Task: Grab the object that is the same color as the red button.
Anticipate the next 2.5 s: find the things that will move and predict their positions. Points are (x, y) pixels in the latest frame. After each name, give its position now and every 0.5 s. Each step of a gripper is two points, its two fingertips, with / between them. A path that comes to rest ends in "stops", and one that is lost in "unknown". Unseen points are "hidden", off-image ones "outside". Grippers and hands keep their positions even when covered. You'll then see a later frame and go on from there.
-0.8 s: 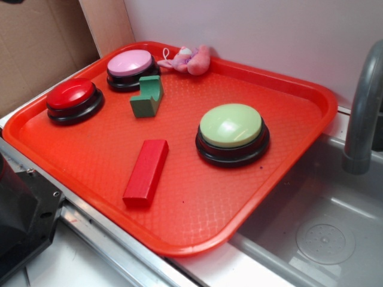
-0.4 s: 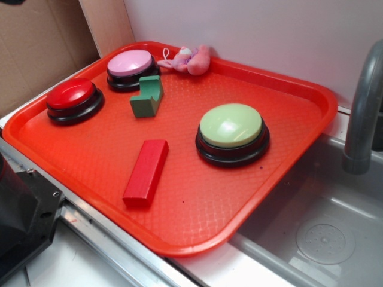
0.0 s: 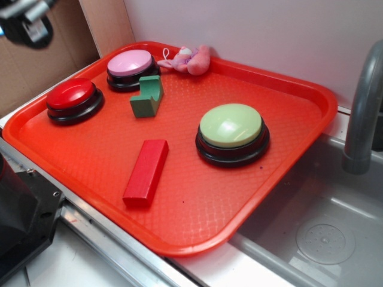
red rectangular block: (146, 173) (146, 173) (146, 173) (146, 173) (150, 172) (141, 151)
robot's right gripper: (10, 31)/(43, 38) (60, 108)/(100, 109) (109, 164)/(155, 163) (129, 186)/(176, 185) (144, 187)/(180, 184) (133, 168)/(165, 170)

